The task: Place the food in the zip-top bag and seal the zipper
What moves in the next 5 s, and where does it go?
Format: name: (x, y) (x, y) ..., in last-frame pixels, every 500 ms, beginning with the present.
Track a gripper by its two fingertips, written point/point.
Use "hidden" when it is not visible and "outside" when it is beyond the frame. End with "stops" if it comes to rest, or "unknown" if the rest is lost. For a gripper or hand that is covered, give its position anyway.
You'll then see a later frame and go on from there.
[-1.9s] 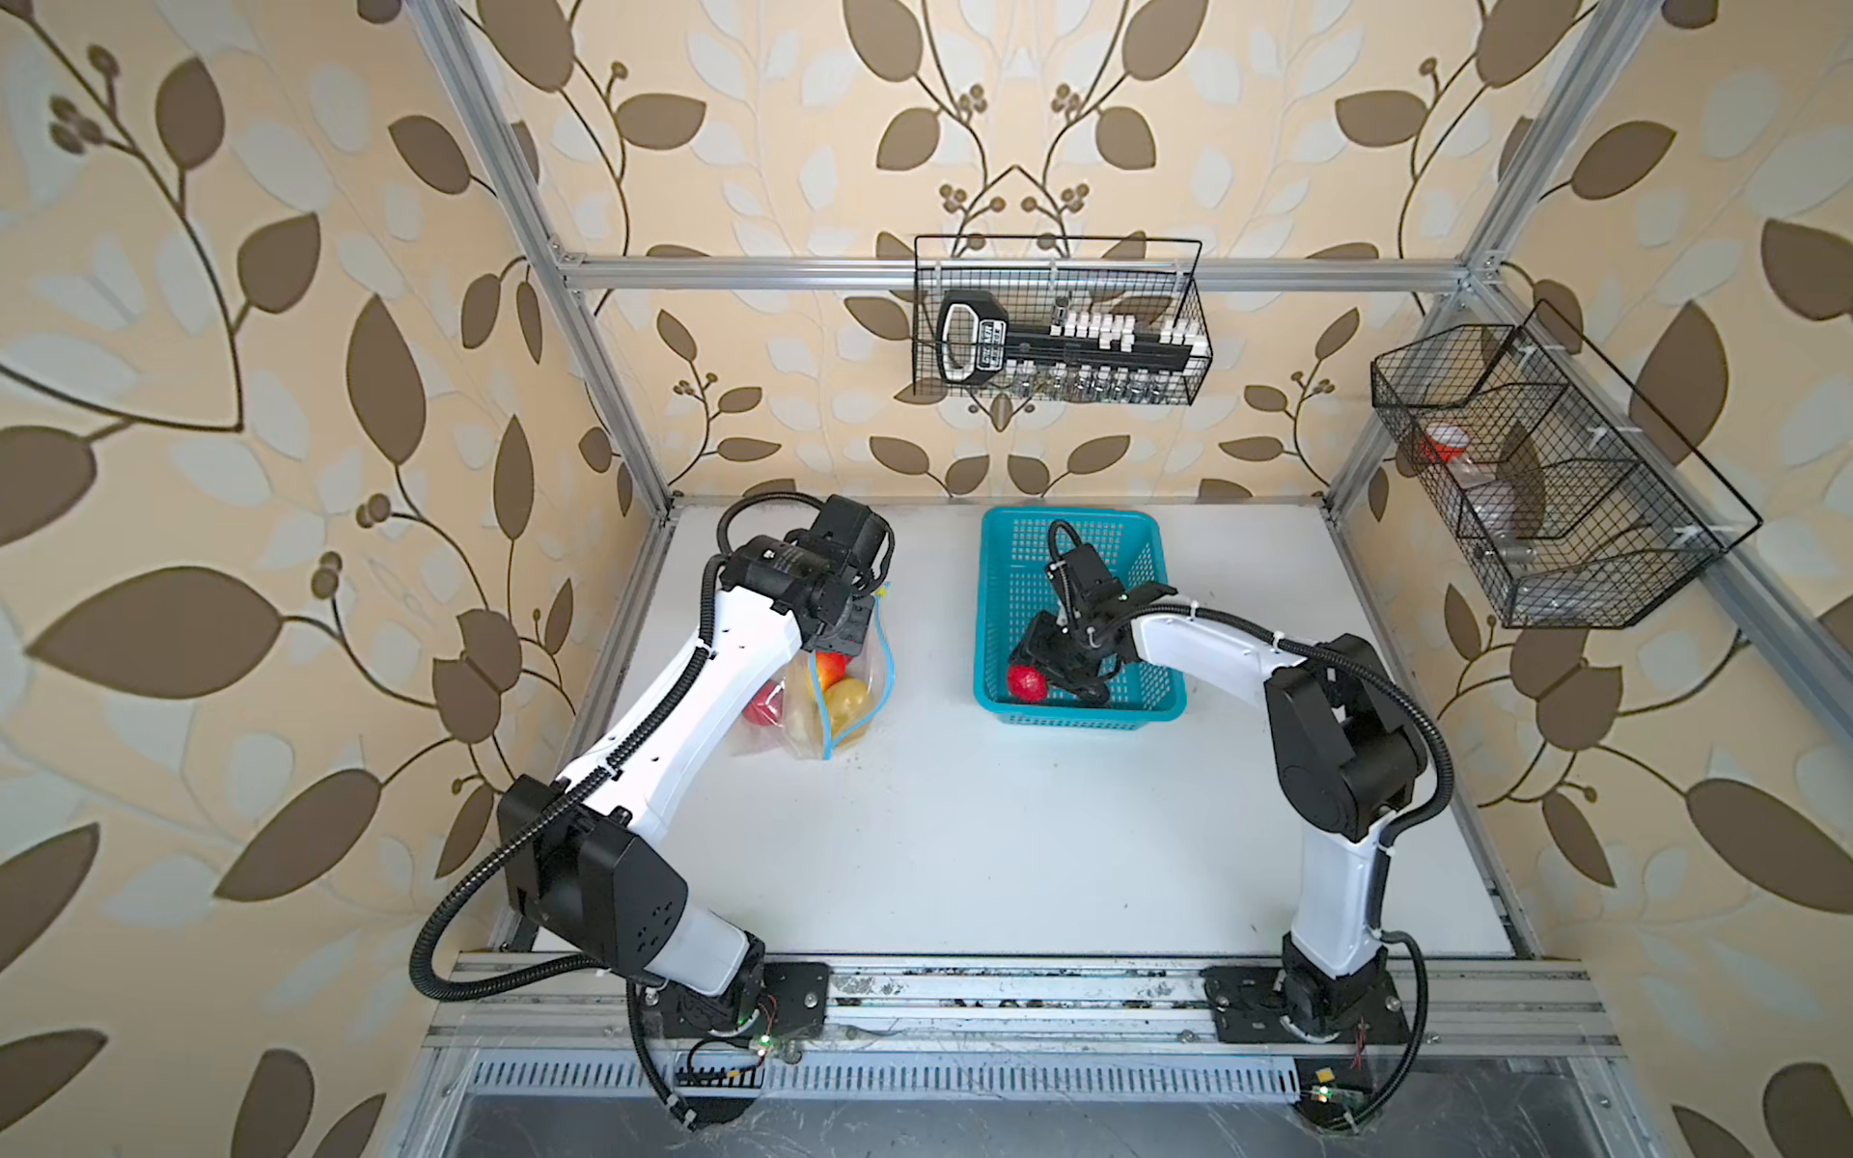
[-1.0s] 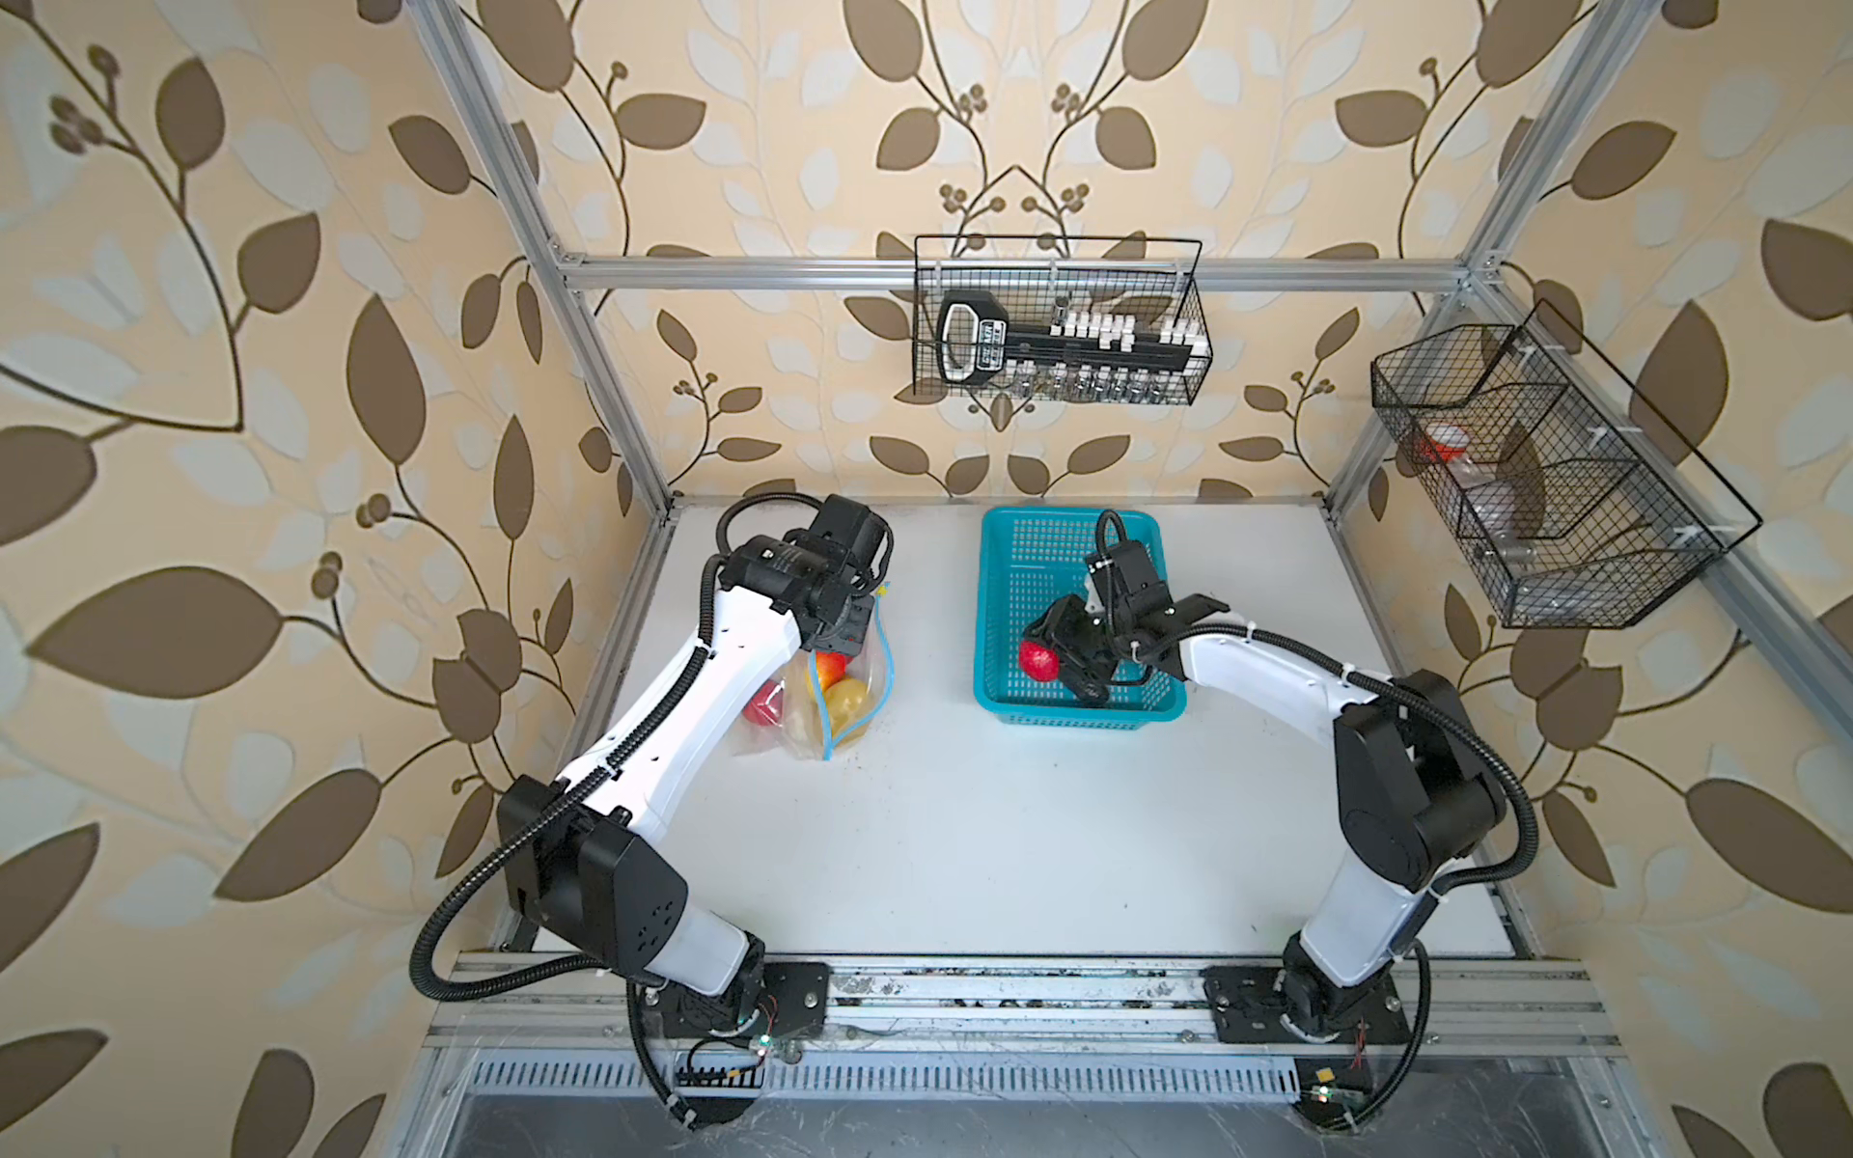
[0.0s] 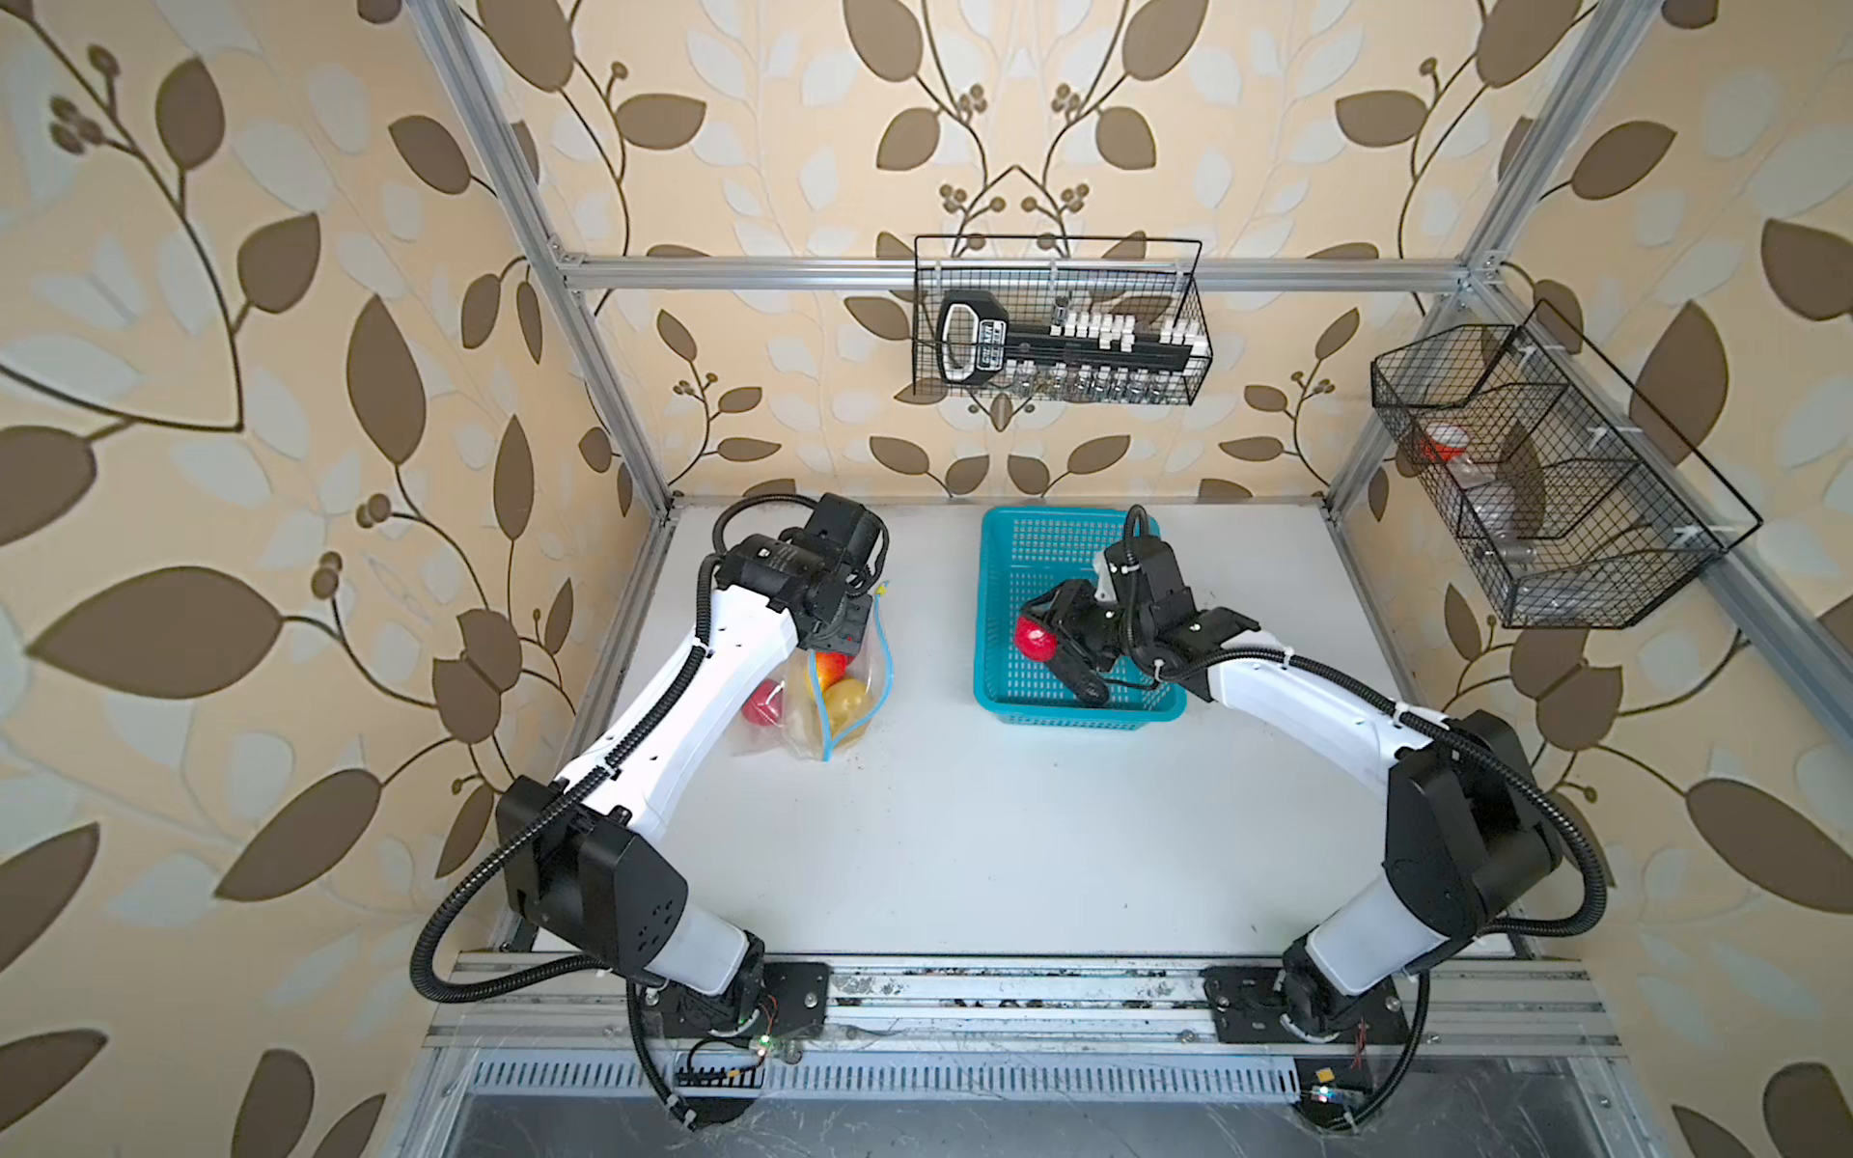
red round fruit: (1037, 637) (995, 633) (953, 635) (911, 647) (879, 662) (862, 676) (842, 670) (842, 704) stops
robot's right gripper: (1025, 611)/(1046, 633) (986, 612)/(1008, 633) (941, 606)/(961, 627) (895, 615)/(915, 633) (861, 628)/(883, 646) (847, 646)/(868, 665) (825, 637)/(856, 660) (830, 640)/(866, 663) (846, 635)/(883, 657) (876, 612)/(924, 633) (935, 592)/(1000, 615)

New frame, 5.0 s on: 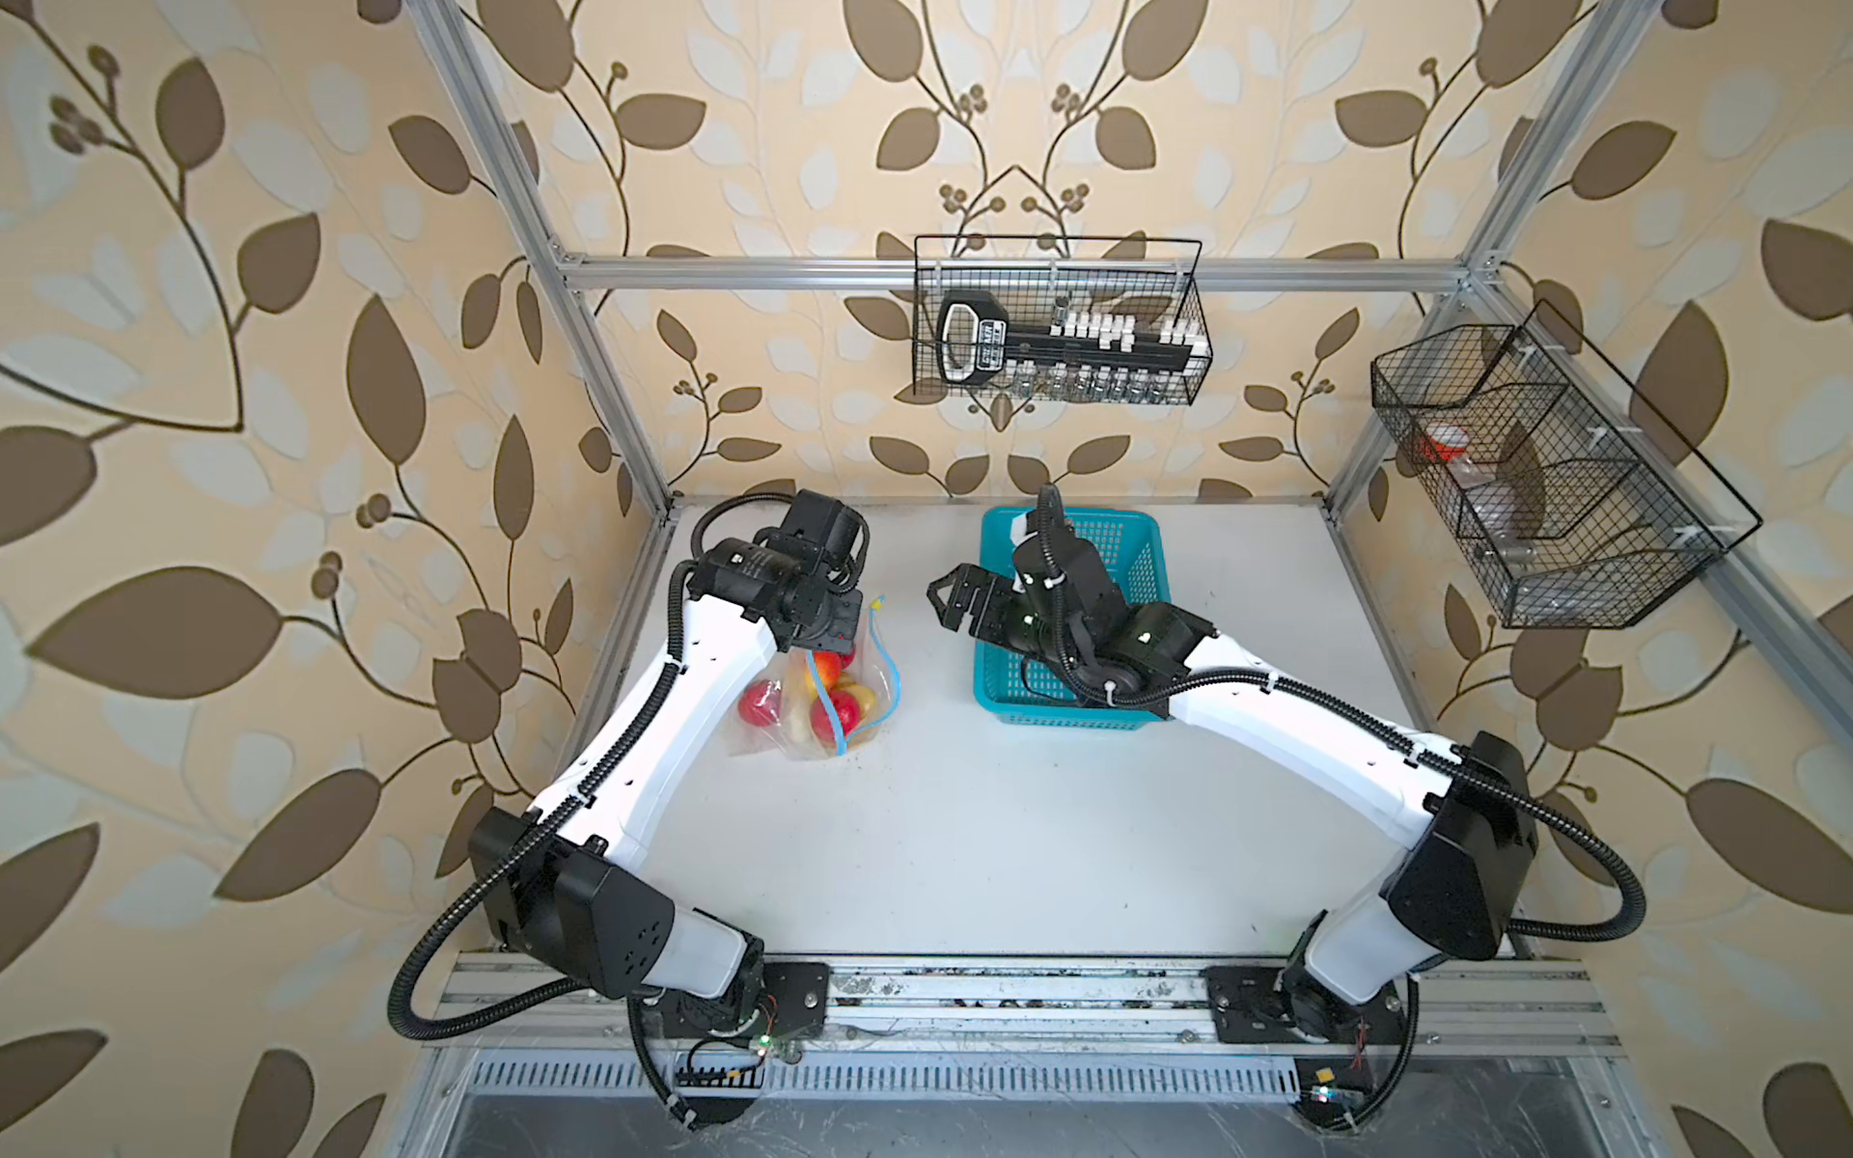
dark purple eggplant: (1065, 669) (1065, 669) (1065, 669) (1065, 669) (1065, 669) (1065, 669) (1065, 665) (1065, 651) (1058, 634) (1050, 620) (1048, 600)
robot's right gripper: (931, 591)/(994, 615) (973, 599)/(1047, 606) (1005, 617)/(1078, 615) (1026, 647)/(1097, 639) (1032, 640)/(1089, 631) (1033, 650)/(1077, 642) (1051, 652)/(1071, 649) (1055, 645)/(1069, 646) (1043, 605)/(1056, 608) (1037, 596)/(1048, 600) (1039, 579)/(1049, 585)

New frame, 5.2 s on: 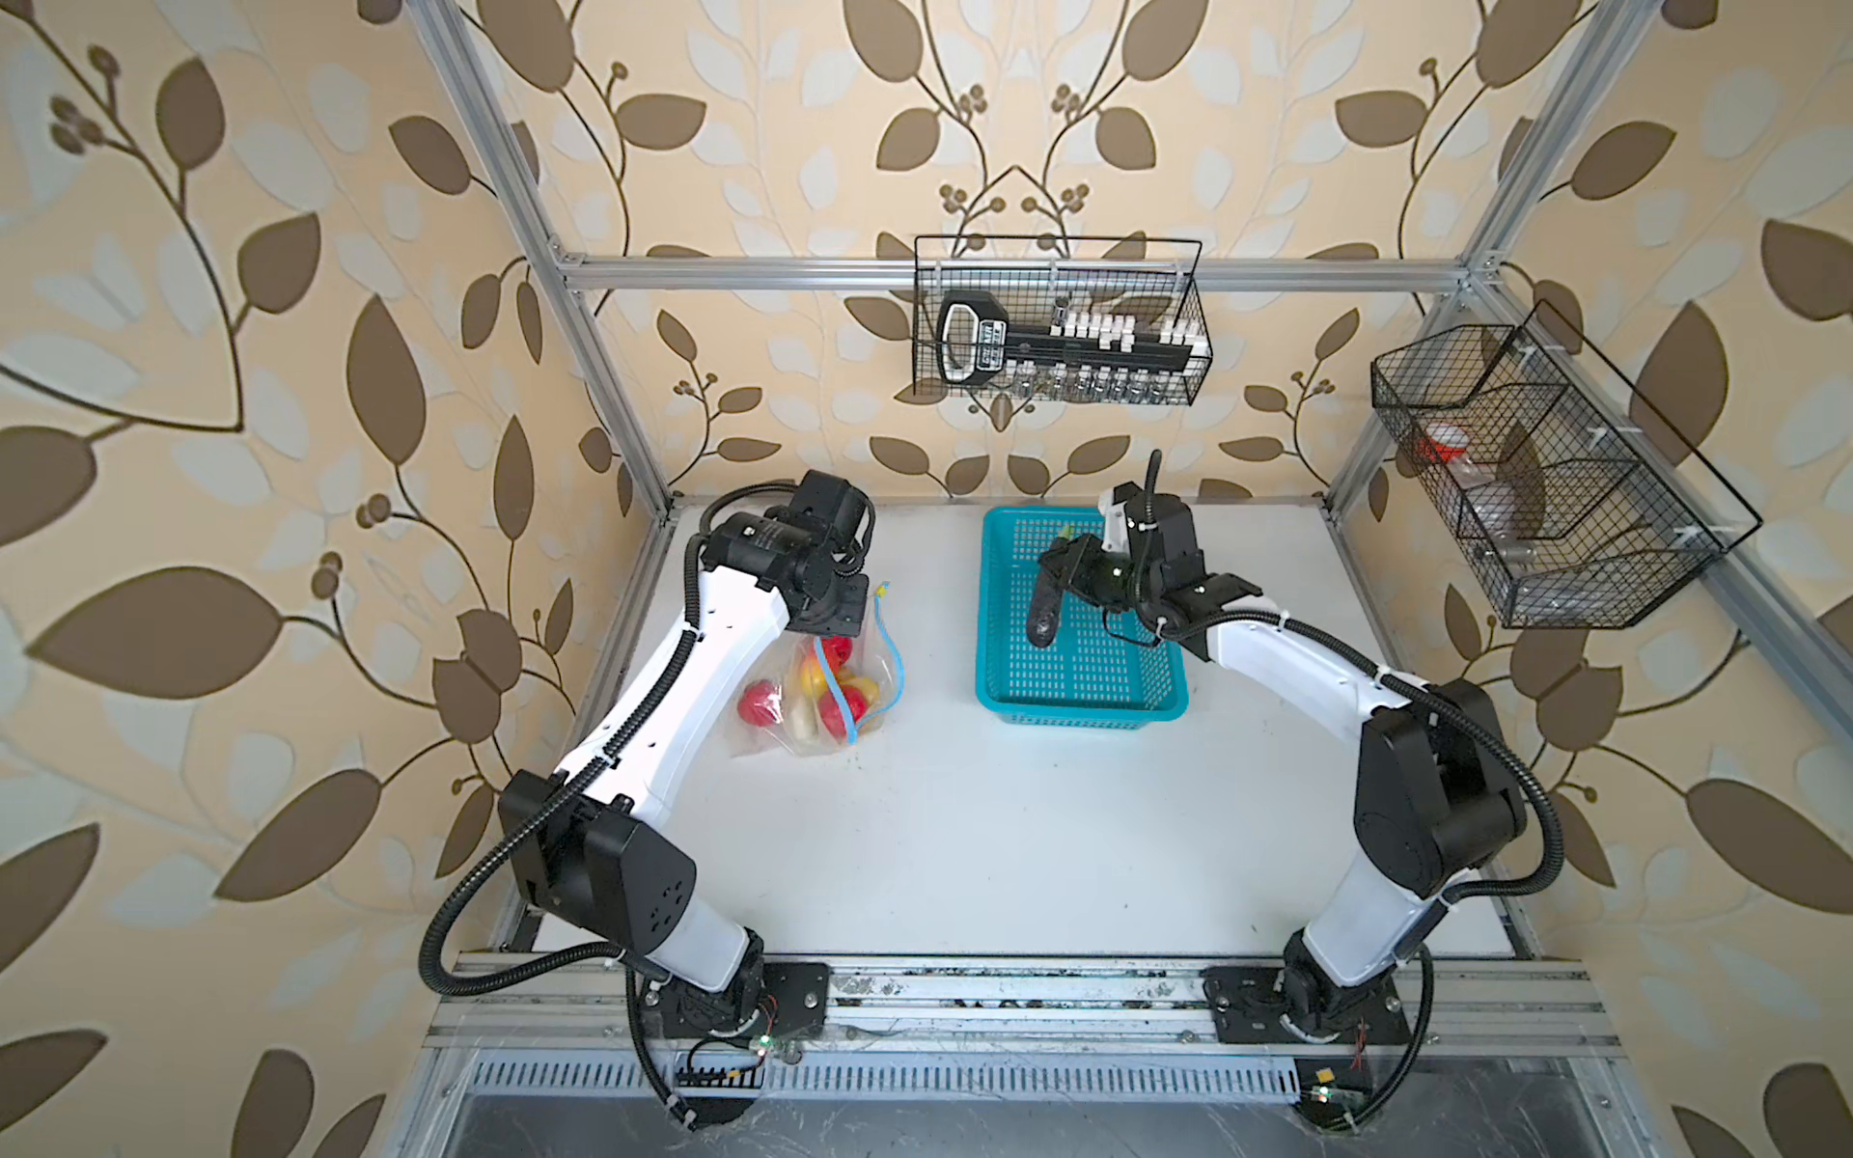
red round fruit: (845, 706) (853, 704) (863, 701) (874, 695) (883, 692) (883, 695) (883, 695) (885, 697) stops
dark purple eggplant: (1048, 591) (1036, 564) (1004, 561) (979, 553) (941, 567) (903, 585) (885, 606) (878, 621) (876, 643) stops
robot's left gripper: (825, 613)/(826, 613) (831, 606)/(832, 607) (847, 602)/(847, 602) (856, 591)/(857, 591) stops
robot's right gripper: (1041, 559)/(1051, 566) (1033, 526)/(1042, 532) (1001, 528)/(1010, 533) (975, 518)/(985, 521) (933, 535)/(944, 536) (893, 552)/(906, 551) (872, 576)/(885, 575) (865, 584)/(877, 582) (859, 621)/(873, 619) (849, 625)/(863, 622) (854, 615)/(881, 614)

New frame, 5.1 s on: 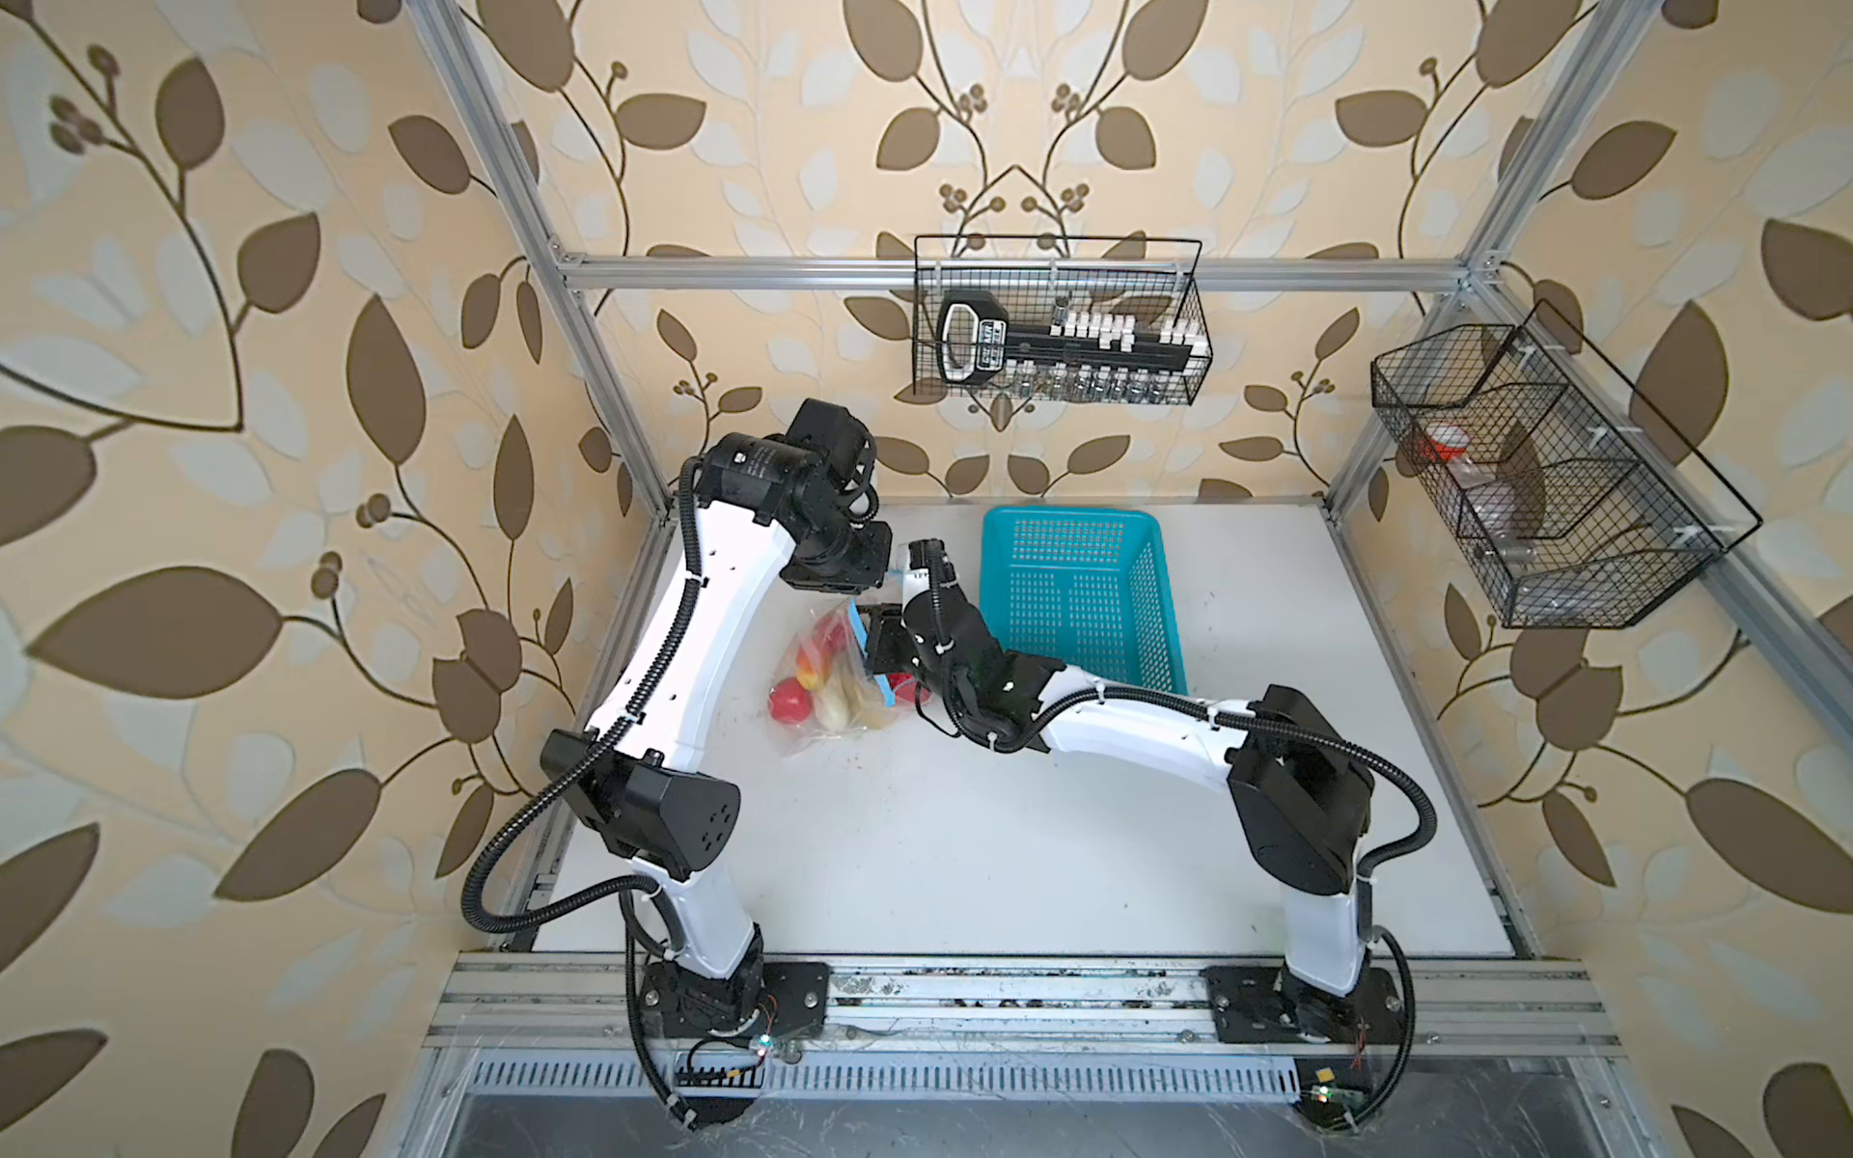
red round fruit: (898, 689) (887, 703) (880, 716) (889, 720) stops
dark purple eggplant: (877, 657) (853, 666) (840, 676) stops
robot's left gripper: (868, 583)/(869, 583) (868, 586)/(869, 586) (868, 587)/(869, 587) (875, 610)/(876, 610) (893, 623)/(894, 623) (898, 639)/(899, 639) (895, 641)/(897, 641) (896, 639)/(898, 639) (897, 639)/(898, 639) (890, 638)/(903, 638) (839, 590)/(912, 597)
robot's right gripper: (852, 612)/(880, 611) (857, 623)/(885, 622) (882, 623)/(911, 624) (938, 590)/(965, 599) (949, 591)/(966, 601) (953, 614)/(969, 623) (950, 619)/(965, 628) (939, 605)/(954, 614) (934, 608)/(946, 616) (931, 603)/(934, 605) (924, 589)/(927, 591)

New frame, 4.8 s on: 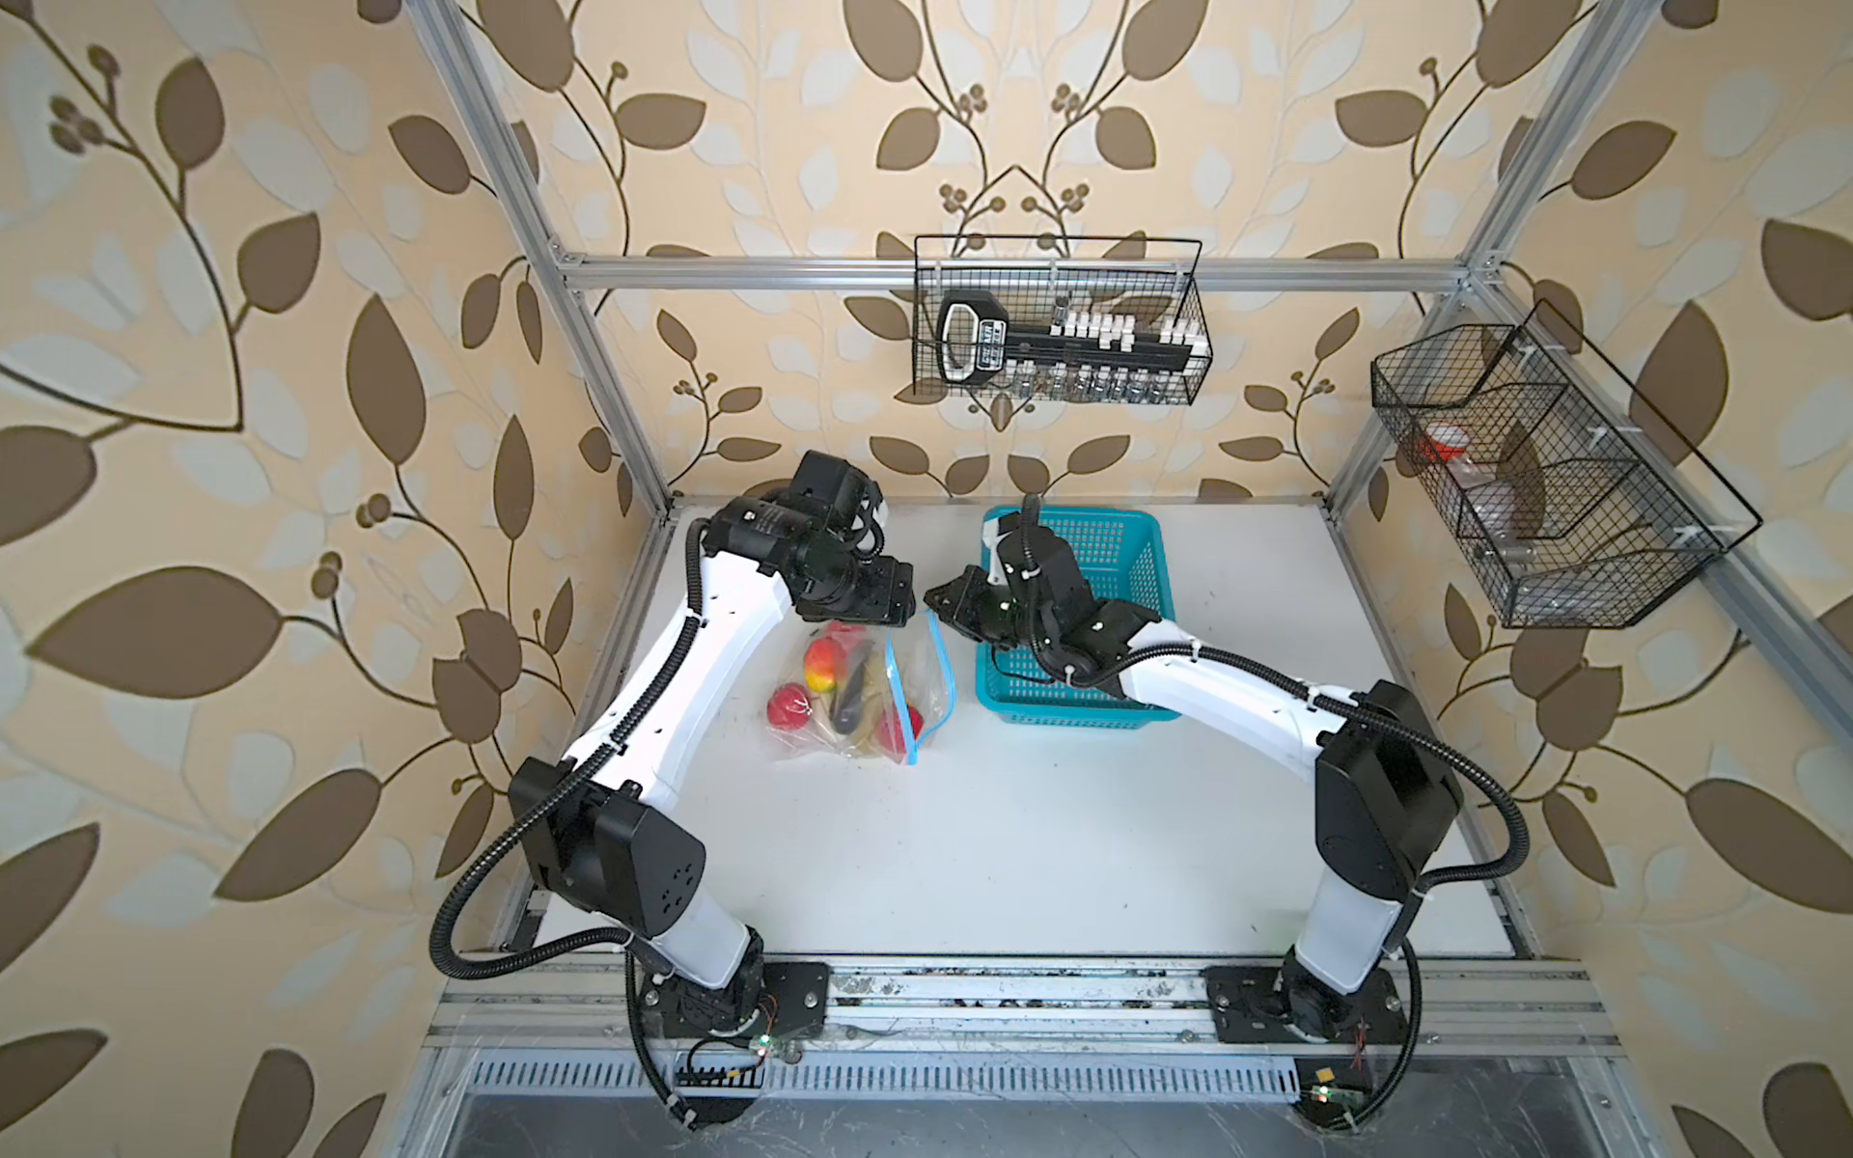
red round fruit: (900, 724) (893, 710) (885, 697) (884, 689) stops
yellow potato: (880, 724) (877, 707) (873, 690) (875, 678) stops
robot's left gripper: (856, 606)/(912, 609) (780, 576)/(853, 566) (758, 541)/(822, 537) (808, 546)/(852, 568) (825, 532)/(858, 573) (846, 528)/(865, 578) (855, 528)/(864, 565) (864, 544)/(867, 562) stops
robot's right gripper: (928, 598)/(931, 600) (905, 564)/(908, 565) (881, 551)/(884, 552) (882, 541)/(884, 541) stops

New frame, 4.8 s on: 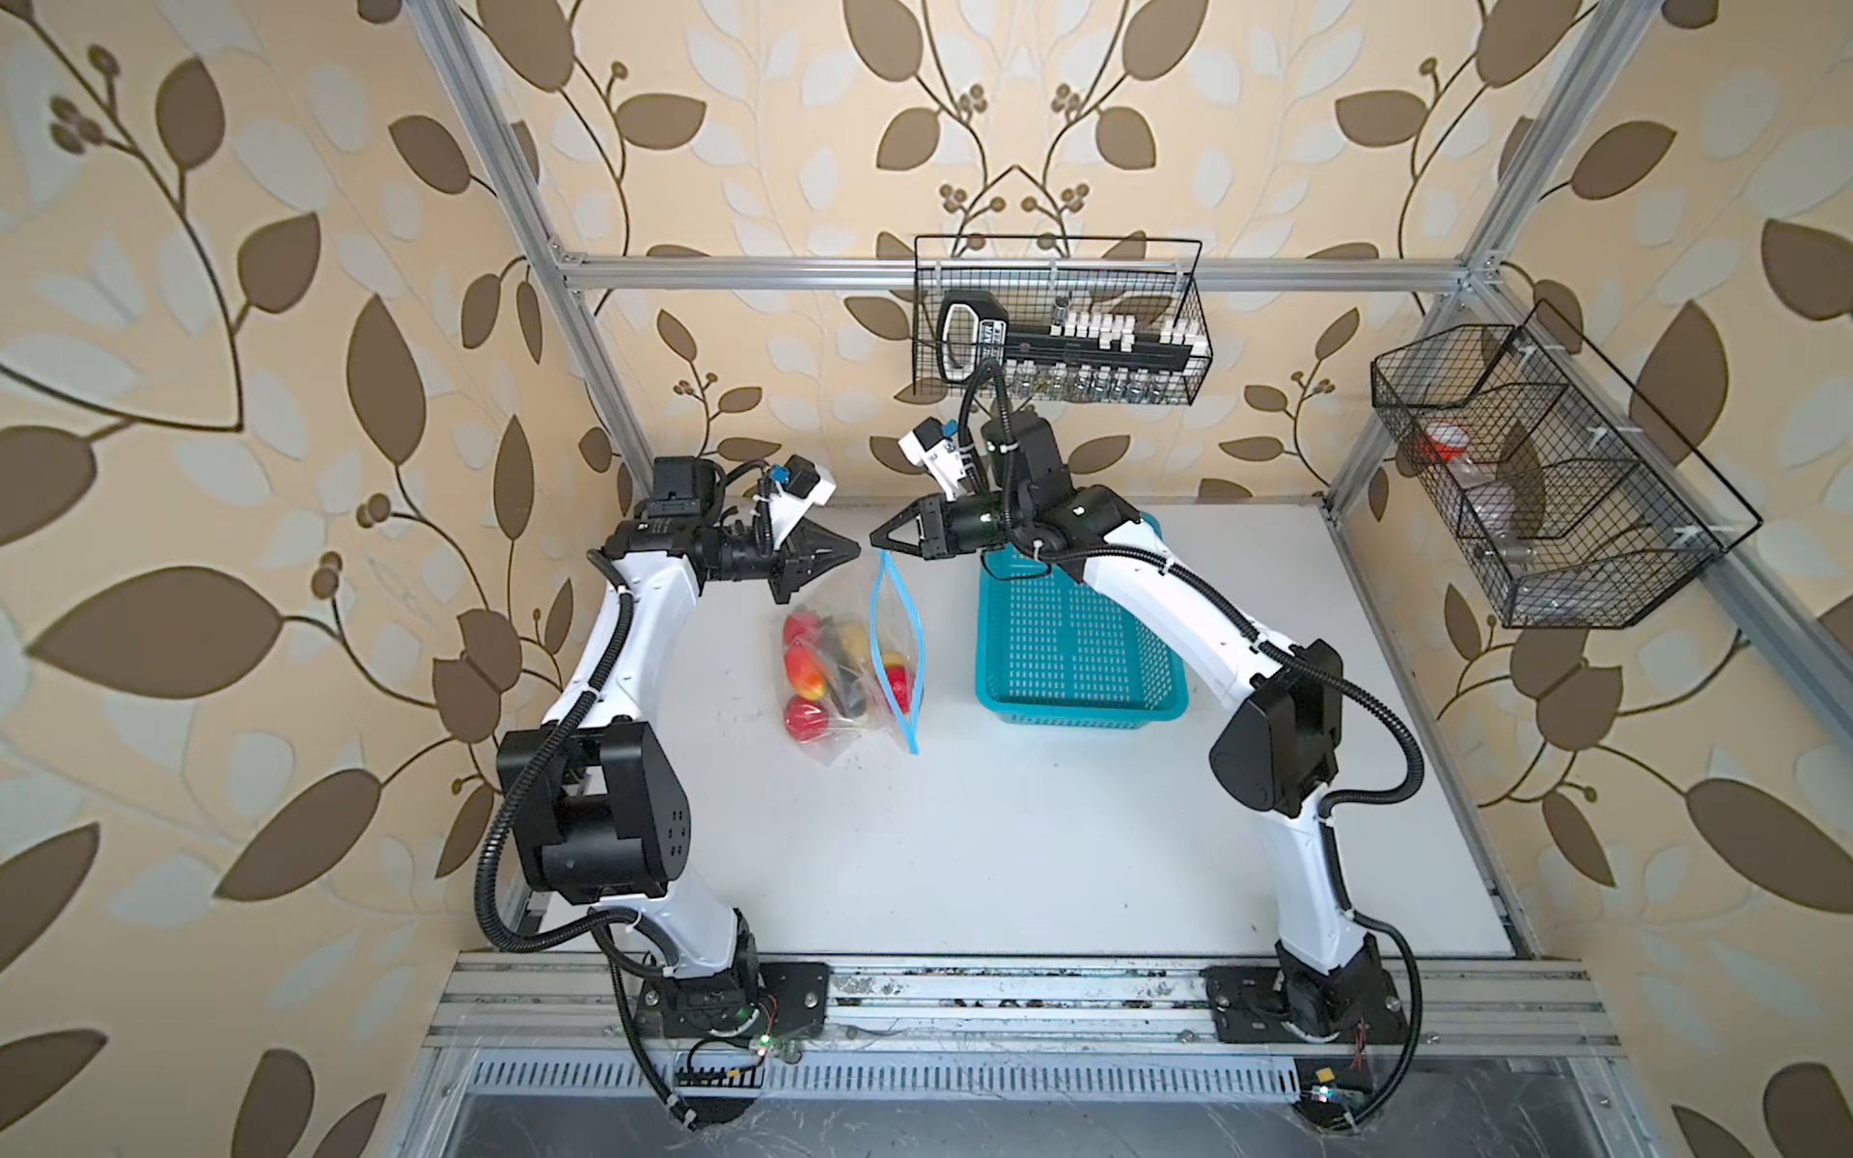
robot's left gripper: (859, 549)/(859, 549) (859, 536)/(862, 553) (866, 558)/(863, 589) (866, 561)/(864, 585) (866, 567)/(866, 568) (865, 563)/(865, 564) (863, 557)/(863, 558) (860, 557)/(860, 558) (843, 540)/(844, 541) (830, 540)/(830, 540) (814, 537)/(815, 537)
robot's right gripper: (873, 538)/(875, 538) (870, 543)/(872, 543) (863, 550)/(865, 550) (855, 562)/(856, 561) (859, 559)/(860, 559) (871, 560)/(873, 559) (876, 561)/(879, 560) (878, 566)/(881, 565) (883, 576)/(886, 575) (887, 590)/(890, 590) (890, 599)/(893, 598)

